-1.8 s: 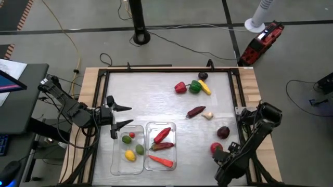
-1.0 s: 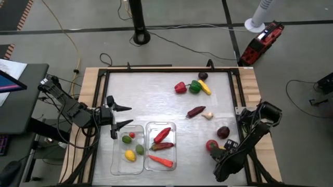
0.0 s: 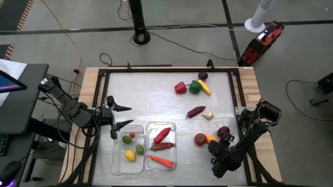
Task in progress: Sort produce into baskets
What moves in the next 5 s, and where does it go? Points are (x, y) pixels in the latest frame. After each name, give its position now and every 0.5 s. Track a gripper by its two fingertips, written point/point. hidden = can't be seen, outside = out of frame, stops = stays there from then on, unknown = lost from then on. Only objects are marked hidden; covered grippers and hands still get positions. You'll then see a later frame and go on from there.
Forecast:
orange mango: (211, 139) (210, 138) (210, 135) (211, 131) (173, 135) (152, 138) (135, 140) (137, 135) stops
robot's right gripper: (216, 148)/(219, 141) (209, 144)/(215, 133) (208, 142)/(213, 133) (207, 135)/(212, 127) (170, 139)/(171, 129) (146, 143)/(145, 132) (134, 146)/(133, 135) (155, 140)/(155, 128) (186, 141)/(188, 130) (194, 140)/(199, 128) (197, 141)/(202, 131)

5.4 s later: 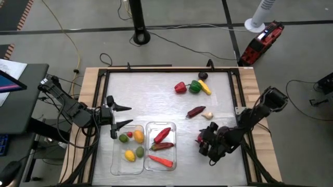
large red tomato: (202, 138) (182, 143) (156, 145) (137, 143) (131, 147) (124, 150) stops
dark red round fruit: (223, 132) hidden (223, 132) (223, 132) hidden hidden hidden hidden (190, 137) (163, 143) (138, 145)
yellow lemon: (130, 155) (130, 155) (130, 155) (130, 155) (129, 159) (129, 162) stops
robot's right gripper: (194, 140)/(199, 131) (174, 147)/(176, 134) (150, 152)/(148, 139) (129, 151)/(128, 137) (159, 138)/(160, 124) (203, 136)/(210, 124) (216, 134)/(225, 124) (219, 134)/(226, 126) (193, 138)/(199, 127) (158, 153)/(157, 139) (136, 152)/(133, 139)

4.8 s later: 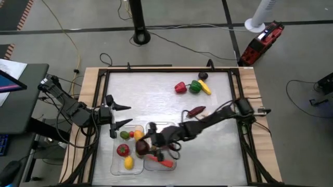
dark red round fruit: (143, 147) (131, 142) (131, 143) (132, 144) stops
dark maroon chili pepper: (196, 112) (196, 112) (196, 112) (196, 112) (196, 112) (188, 115) (181, 119) (174, 122) (161, 138) stops
robot's right gripper: (141, 153)/(139, 139) (144, 143)/(143, 128) (174, 118)/(178, 106) (190, 118)/(192, 108) (191, 115)/(193, 106) (191, 115)/(192, 107) (190, 113)/(190, 109) (170, 127)/(169, 121) (160, 139)/(158, 129) (199, 124)/(202, 114) (210, 124)/(214, 115)

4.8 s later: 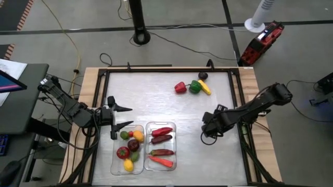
garlic bulb: hidden hidden hidden hidden (177, 143) (170, 152) (171, 156) stops
red bell pepper: (181, 88) (181, 88) (181, 88) (181, 88) (181, 88) (181, 88) (181, 88) (181, 88) (180, 87) (176, 102) (171, 122)
robot's left gripper: (133, 110)/(134, 121) (133, 110)/(134, 121) (133, 110)/(134, 121) (133, 111)/(134, 121) (132, 110)/(134, 120) (132, 110)/(134, 121) (132, 110)/(134, 121) (130, 104)/(133, 114) stops
robot's right gripper: (210, 123)/(214, 114) (210, 123)/(214, 114) (206, 117)/(208, 111) (205, 116)/(206, 113) (178, 140)/(178, 136) (166, 143)/(164, 131) (174, 105)/(177, 95) (178, 91)/(182, 80) (176, 90)/(181, 80) (176, 91)/(180, 82) (171, 112)/(171, 101)

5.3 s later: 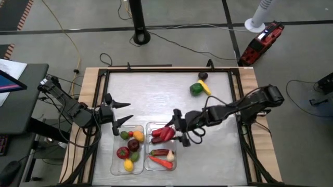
red bell pepper: (168, 133) (165, 141) (165, 144) stops
green bell pepper: (196, 89) (196, 89) (196, 89) (196, 89) (193, 94) (184, 114) (171, 130) (166, 134) stops
robot's left gripper: (131, 105)/(133, 115) (131, 105)/(134, 115) (131, 105)/(134, 115) (132, 103)/(135, 113) (133, 104)/(135, 114) (138, 113)/(138, 123) (140, 107)/(141, 117) (141, 101)/(143, 112) stops
robot's right gripper: (167, 137)/(165, 124) (169, 130)/(169, 115) (186, 93)/(193, 83) (190, 90)/(197, 82) (188, 93)/(194, 86) (178, 115)/(180, 105) (170, 134)/(169, 121) (173, 122)/(176, 108) (196, 96)/(205, 89) (200, 90)/(207, 84) (200, 92)/(205, 88)

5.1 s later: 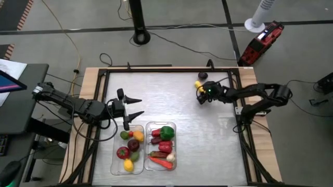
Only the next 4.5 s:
yellow corn cob: (201, 88) (186, 102) (169, 128) (159, 138) (150, 152) stops
black plum: (203, 76) (203, 76) (203, 76) (203, 76) (203, 76) (203, 76) (203, 76) hidden hidden (182, 109)
robot's right gripper: (199, 92)/(204, 89) (186, 107)/(187, 102) (172, 132)/(171, 126) (165, 138)/(163, 129) (179, 110)/(182, 101) (198, 84)/(204, 79) (198, 78)/(205, 72) (197, 77)/(206, 70) (195, 78)/(201, 73) (180, 104)/(182, 97)

